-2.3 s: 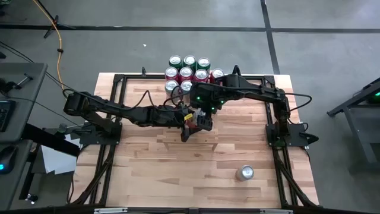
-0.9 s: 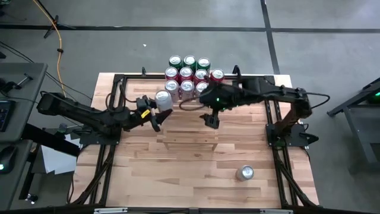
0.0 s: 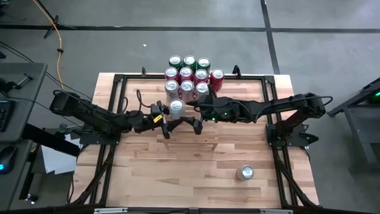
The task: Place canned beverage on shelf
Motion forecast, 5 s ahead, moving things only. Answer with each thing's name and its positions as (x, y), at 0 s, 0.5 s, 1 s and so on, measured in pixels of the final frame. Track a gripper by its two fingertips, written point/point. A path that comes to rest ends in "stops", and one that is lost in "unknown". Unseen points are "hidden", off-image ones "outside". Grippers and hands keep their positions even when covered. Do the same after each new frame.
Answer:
silver and pink can: (176, 110) (181, 116) (183, 117) (179, 112) (174, 106) stops
robot's left gripper: (181, 109)/(184, 119) (187, 116)/(188, 127) (186, 113)/(187, 127) (166, 101)/(168, 115) (156, 92)/(158, 106) stops
robot's right gripper: (181, 117)/(186, 104) (180, 123)/(183, 108) (181, 120)/(183, 109) (180, 113)/(184, 101) (168, 106)/(174, 97) (169, 106)/(175, 96) (168, 106)/(175, 97) (168, 106)/(175, 97) (168, 106)/(175, 96) (168, 106)/(175, 96) (168, 106)/(178, 93)

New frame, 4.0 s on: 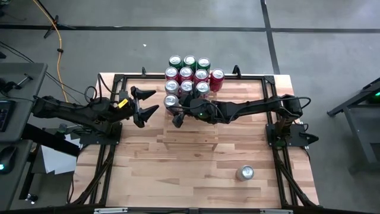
robot's right gripper: (168, 106)/(175, 96) (168, 106)/(175, 96) (168, 106)/(178, 93) (168, 108)/(177, 94) (174, 109)/(182, 93) (200, 117)/(207, 101) (218, 108)/(219, 107) (216, 92)/(216, 92) (213, 90)/(213, 90) stops

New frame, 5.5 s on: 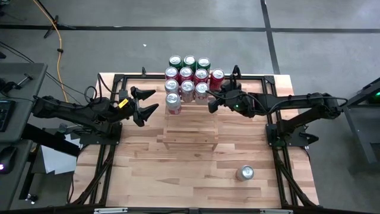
robot's right gripper: (211, 90)/(211, 90) (229, 85)/(229, 85) (226, 75)/(226, 75) (220, 78)/(220, 78) (227, 84)/(227, 84) (228, 99)/(228, 99) (223, 113)/(226, 106) (230, 138)/(229, 130) (247, 168)/(255, 157) (239, 176)/(254, 170) (238, 178)/(252, 170)

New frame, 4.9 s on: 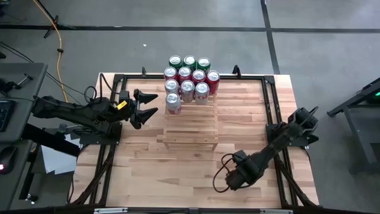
silver and pink can: hidden hidden (211, 156) (204, 153) (197, 151) (194, 151) (186, 139) (180, 134) (180, 128) (179, 133) (182, 136)
robot's left gripper: (158, 96)/(158, 108) (161, 105)/(158, 116) (178, 133)/(174, 152) (200, 146)/(196, 163) (202, 146)/(198, 162) (196, 151)/(193, 162) (184, 139)/(182, 150) (185, 139)/(182, 148) (187, 132)/(184, 142) (184, 142)/(177, 151) (190, 141)/(183, 150)
robot's right gripper: (239, 177)/(253, 170) (242, 181)/(251, 173) (229, 174)/(233, 161) (209, 156)/(211, 142) (201, 155)/(203, 141) (199, 156)/(200, 142) (210, 161)/(214, 143) (216, 180)/(218, 162) (188, 142)/(193, 126) (186, 142)/(182, 126) (182, 143)/(179, 127)

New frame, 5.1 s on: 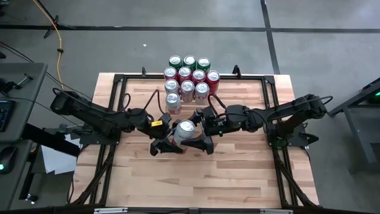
silver and pink can: (183, 136) (186, 137) (216, 144) (202, 124) (193, 110) (190, 106) stops
robot's left gripper: (191, 141)/(184, 149) (193, 138)/(185, 149) (182, 120)/(172, 130) (160, 105)/(159, 123) (164, 115)/(161, 129) (157, 109)/(154, 122) stops
robot's right gripper: (182, 143)/(179, 127) (184, 141)/(182, 130) (210, 146)/(211, 134) (192, 133)/(197, 123) (186, 109)/(194, 100) (183, 103)/(191, 95) (182, 104)/(190, 96) stops

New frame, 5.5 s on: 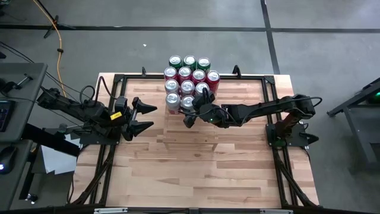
robot's left gripper: (157, 109)/(154, 122) (157, 109)/(154, 122) (157, 109)/(154, 122) (157, 109)/(154, 122) (161, 112)/(160, 125) (161, 107)/(161, 107) (160, 109)/(160, 109) (161, 112)/(161, 112) (158, 111)/(158, 111) (158, 111)/(158, 111) (158, 108)/(158, 108)
robot's right gripper: (182, 106)/(190, 98) (180, 108)/(191, 96) (186, 108)/(196, 95) (196, 130)/(201, 113) (205, 141)/(207, 129) (225, 125)/(225, 124) (239, 126)/(239, 125) (239, 134)/(239, 134) (235, 126)/(235, 126) (235, 128)/(235, 128) (236, 110)/(236, 110)

